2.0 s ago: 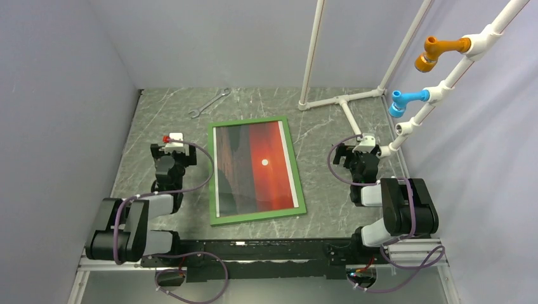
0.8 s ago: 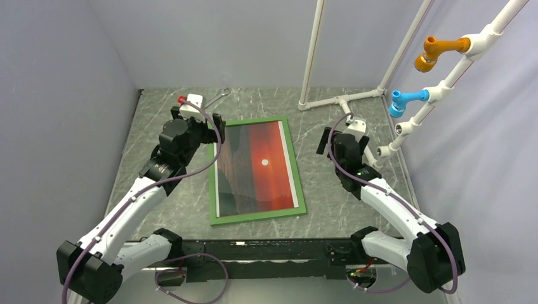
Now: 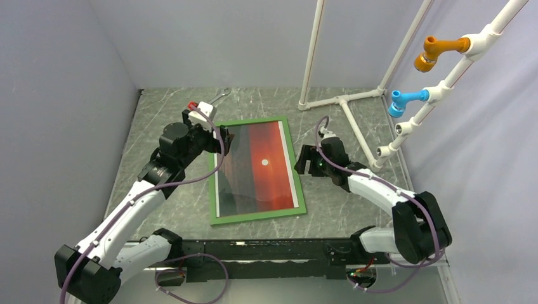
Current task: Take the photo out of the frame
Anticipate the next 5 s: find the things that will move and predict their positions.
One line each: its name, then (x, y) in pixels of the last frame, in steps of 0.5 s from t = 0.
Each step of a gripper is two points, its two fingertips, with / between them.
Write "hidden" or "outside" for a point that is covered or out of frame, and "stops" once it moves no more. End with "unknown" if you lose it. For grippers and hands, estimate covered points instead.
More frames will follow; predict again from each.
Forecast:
robot's left gripper: (210, 123)/(234, 134) (217, 125)/(239, 137) (234, 133)/(253, 150) (262, 166)/(276, 182) (276, 207)/(292, 227) (279, 209)/(294, 230) (262, 206)/(283, 224) (258, 211)/(278, 227) (258, 212)/(279, 228) (259, 213)/(279, 229) (274, 212)/(292, 232)
robot's right gripper: (295, 167)/(313, 168) (292, 173)/(301, 173) (293, 175)/(297, 175) (293, 176)/(297, 176) (294, 181)/(299, 182) (294, 173)/(295, 173) (293, 181)/(301, 182) stops

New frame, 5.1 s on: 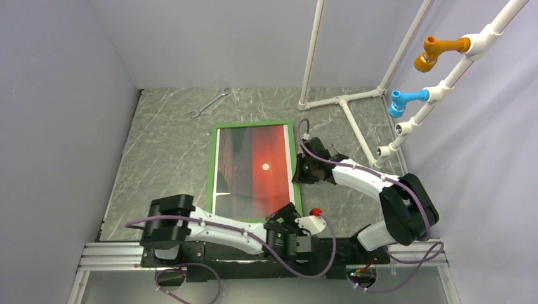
green wooden picture frame: (254, 172) (254, 172) (252, 171) (250, 168) (245, 162) (241, 156) (249, 148) (247, 146) stops
robot's left gripper: (279, 214)/(295, 235) (279, 210)/(289, 230) (281, 205)/(285, 217) (282, 207)/(283, 212) (279, 201)/(282, 206) (269, 189)/(274, 194) (266, 185)/(272, 191) (261, 183)/(268, 189) (258, 182)/(266, 188) (259, 183)/(267, 188) (257, 187)/(277, 198)
robot's right gripper: (294, 180)/(298, 181) (294, 182)/(297, 182) (292, 180)/(296, 181) (287, 173)/(296, 173) (293, 152)/(316, 153) (300, 147)/(324, 149) (294, 147)/(317, 150) (286, 140)/(305, 145) (268, 133)/(287, 135) (237, 138)/(258, 139) (243, 144)/(259, 143)

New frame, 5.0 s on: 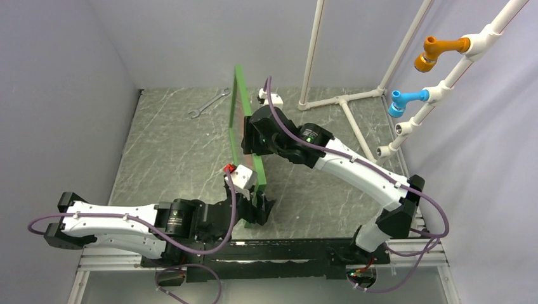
green wooden picture frame: (245, 144) (257, 147) (260, 147) (258, 147) (249, 150) (238, 156) (232, 168) (246, 178) (256, 176) stops
robot's left gripper: (257, 187)/(277, 199) (221, 178)/(240, 192) (200, 173)/(223, 183) (202, 144)/(225, 139) (215, 128)/(229, 109) (213, 146)/(228, 126) (211, 152)/(216, 145) (210, 181)/(217, 178) (214, 168)/(220, 167) (208, 160)/(221, 158) (195, 138)/(216, 136)
robot's right gripper: (243, 144)/(259, 143) (261, 140)/(277, 136) (290, 132)/(294, 131) (276, 130)/(280, 128) (250, 138)/(255, 136) (234, 149)/(238, 146) (217, 168)/(221, 165) (225, 204)/(244, 181) (262, 178)/(284, 165) (286, 175)/(309, 173) (314, 167)/(335, 175)

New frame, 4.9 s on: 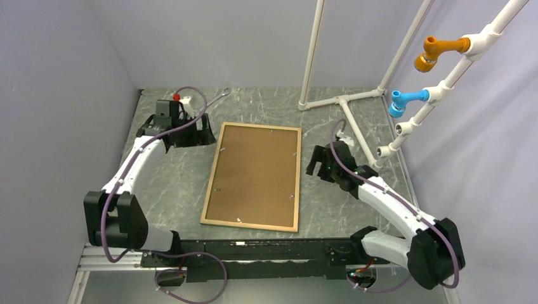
black and yellow screwdriver: hidden (351, 164) (351, 164) (348, 165) (339, 170) (333, 170) (316, 165) (280, 162) (244, 161) stops
robot's left gripper: (194, 143)/(215, 140) (205, 135)/(224, 135) (212, 134)/(229, 136) (213, 134)/(230, 136) (214, 134)/(230, 137) (215, 135)/(231, 138) (225, 140)/(238, 142) (237, 143)/(247, 143) (241, 149)/(246, 148) (243, 146)/(243, 146) (244, 146)/(244, 146)
robot's right gripper: (308, 168)/(330, 174) (341, 162)/(359, 177) (338, 149)/(359, 159) (333, 156)/(354, 165) (327, 165)/(349, 173) (326, 175)/(338, 179) (317, 175)/(322, 176) (268, 167)/(272, 166) (241, 165)/(246, 163) (231, 167)/(252, 163) (236, 178)/(254, 174)

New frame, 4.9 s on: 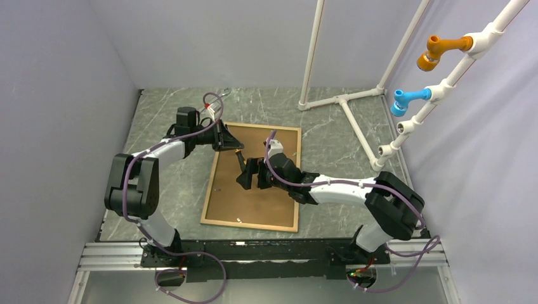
black and yellow screwdriver: (241, 161) (243, 161) (251, 167) (279, 180) (295, 200) (302, 208) (307, 211) (305, 214) stops
robot's left gripper: (244, 146)/(244, 146) (246, 147)/(246, 147) (235, 148)/(244, 145) (215, 132)/(230, 132) (210, 150)/(227, 150) (216, 161)/(224, 161) stops
robot's right gripper: (237, 179)/(257, 176) (238, 171)/(245, 170) (249, 180)/(255, 179) (279, 194)/(286, 194) (295, 217)/(302, 217) (302, 225)/(309, 226) (305, 225)/(313, 226) (301, 230)/(309, 232) (300, 232)/(308, 233) stops

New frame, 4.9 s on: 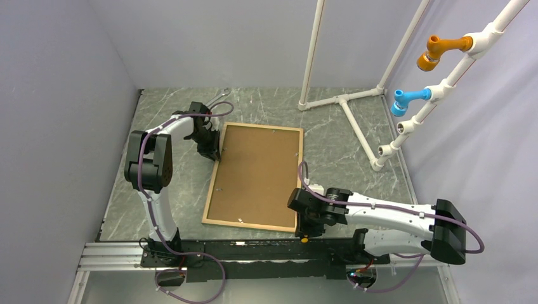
black and yellow screwdriver: (303, 218) (306, 190) (304, 177) (302, 174) (302, 166) (301, 158) (301, 149) (294, 150) (272, 162) (264, 163) (275, 158)
robot's left gripper: (219, 161)/(221, 160) (219, 160)/(220, 160) (219, 161)/(221, 161) (219, 161)/(221, 161) (219, 161)/(221, 161) (219, 161)/(221, 161) (219, 161)/(221, 161) (219, 161)/(221, 161) (220, 160)/(222, 160) (217, 159)/(225, 159) (213, 146)/(226, 147)
robot's right gripper: (298, 234)/(305, 235) (301, 207)/(309, 207) (301, 191)/(308, 191) (300, 192)/(307, 193) (298, 189)/(305, 190) (297, 185)/(304, 185) (298, 166)/(305, 166) (293, 166)/(300, 165) (276, 176)/(282, 175) (255, 179)/(261, 178) (278, 172)/(284, 171)

